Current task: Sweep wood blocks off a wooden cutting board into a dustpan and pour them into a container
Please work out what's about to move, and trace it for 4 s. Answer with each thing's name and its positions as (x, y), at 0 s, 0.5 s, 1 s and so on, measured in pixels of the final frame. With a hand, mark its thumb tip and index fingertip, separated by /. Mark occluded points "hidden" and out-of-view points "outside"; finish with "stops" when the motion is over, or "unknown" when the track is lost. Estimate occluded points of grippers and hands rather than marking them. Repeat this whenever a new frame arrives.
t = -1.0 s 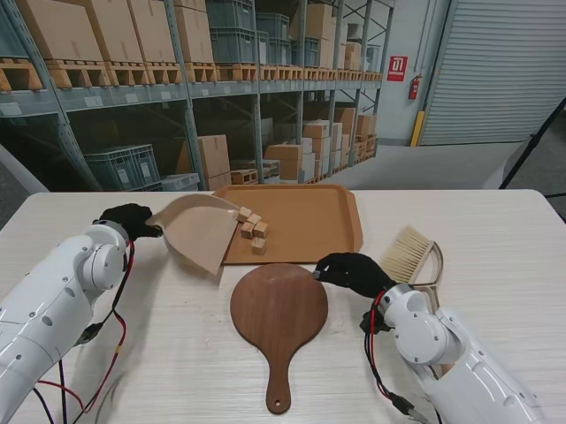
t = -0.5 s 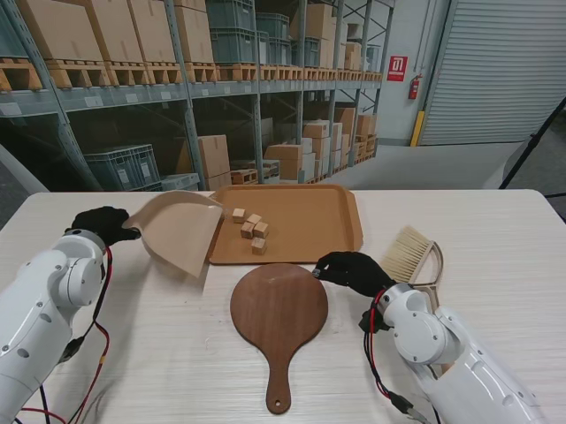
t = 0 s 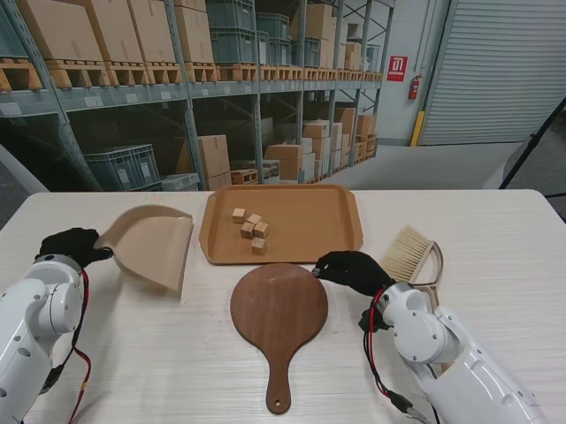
beige dustpan: (148, 246) (149, 262) (147, 276) (143, 279) stops
left robot hand: (111, 252)/(97, 238) (109, 277)/(96, 261) (106, 297)/(93, 281) (105, 300)/(88, 287) (126, 276)/(108, 266) (169, 237)/(154, 230) (219, 230)/(213, 225) (236, 243)/(230, 242) (238, 250)/(231, 251)
right robot hand: (314, 273)/(317, 265) (314, 273)/(317, 265) (315, 275)/(317, 266) (316, 275)/(317, 267) (314, 270)/(316, 262) (311, 262)/(315, 254) (304, 251)/(306, 244) (297, 252)/(297, 243) (294, 254)/(294, 246)

